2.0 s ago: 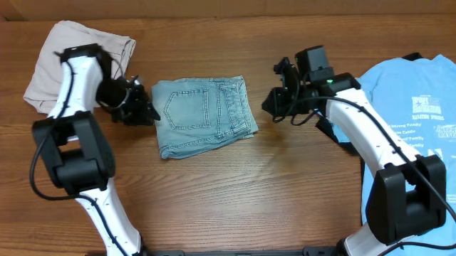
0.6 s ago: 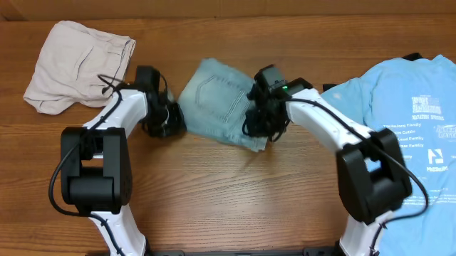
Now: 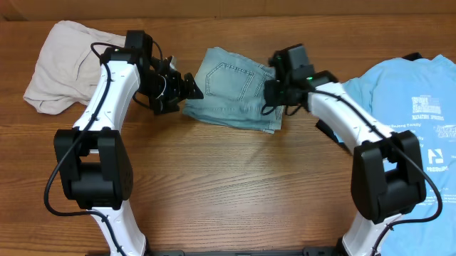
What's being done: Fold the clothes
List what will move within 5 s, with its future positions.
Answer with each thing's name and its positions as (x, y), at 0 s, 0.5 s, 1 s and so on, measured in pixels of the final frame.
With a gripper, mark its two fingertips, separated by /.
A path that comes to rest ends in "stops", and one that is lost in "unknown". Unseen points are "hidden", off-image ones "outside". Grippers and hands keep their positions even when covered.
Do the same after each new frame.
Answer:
folded blue denim shorts: (235, 92) (236, 92) (239, 97) (244, 111) (245, 117) (245, 118) (239, 115) (231, 111) (181, 67) (117, 35) (93, 26)
robot's left gripper: (180, 108)/(203, 96) (178, 120)/(201, 109) (197, 127)/(223, 117) (186, 126)/(216, 116) (188, 132)/(216, 120) (206, 142)/(229, 124) (239, 125)/(246, 116) (233, 130)/(235, 128) (196, 60)/(198, 59) (94, 42)/(96, 39) (66, 8)/(67, 5)
robot's right gripper: (267, 95)/(272, 94) (269, 88)/(270, 87) (271, 88)/(273, 87) (270, 134)/(270, 134) (269, 129)/(269, 129) (268, 136)/(268, 136) (268, 135)/(268, 135) (271, 142)/(271, 142) (263, 104)/(263, 104) (256, 113)/(277, 110) (255, 118)/(277, 115)

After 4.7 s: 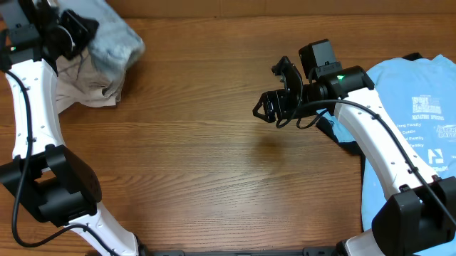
folded blue denim shorts: (101, 34) (89, 22) (103, 17) (91, 38) (85, 48) (82, 54) (80, 57) stops
robot's left gripper: (93, 24)/(94, 22) (62, 8)/(62, 5) (91, 1)/outside (83, 41)/(83, 39) (76, 76)/(81, 52) (40, 35)/(41, 34) (94, 82)/(96, 80) (84, 36)/(100, 33) (84, 54)/(137, 62) stops
robot's right gripper: (255, 114)/(276, 111) (255, 119)/(277, 116) (256, 121)/(278, 118) (256, 121)/(278, 119) (256, 121)/(278, 119) (255, 119)/(277, 117) (255, 118)/(277, 116) (254, 94)/(284, 90) (313, 80)/(359, 77) (311, 95)/(356, 92) (324, 74)/(373, 74)

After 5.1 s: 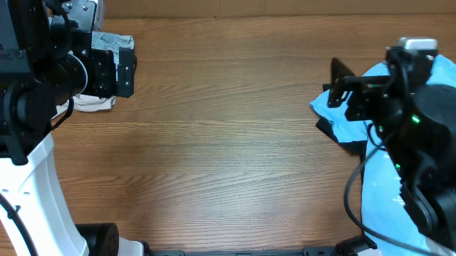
robot's left gripper: (83, 54)/(136, 61) (82, 54)/(136, 61) (82, 54)/(136, 61) (82, 54)/(136, 61) (82, 54)/(136, 61) (82, 54)/(136, 61) (69, 25)/(127, 33) (77, 78)/(134, 88) (99, 132)/(147, 137) (106, 141)/(151, 144) (118, 149)/(158, 153)
robot's right gripper: (333, 62)/(385, 61) (346, 112)/(393, 107) (321, 143)/(360, 134) (309, 154)/(345, 141) stops

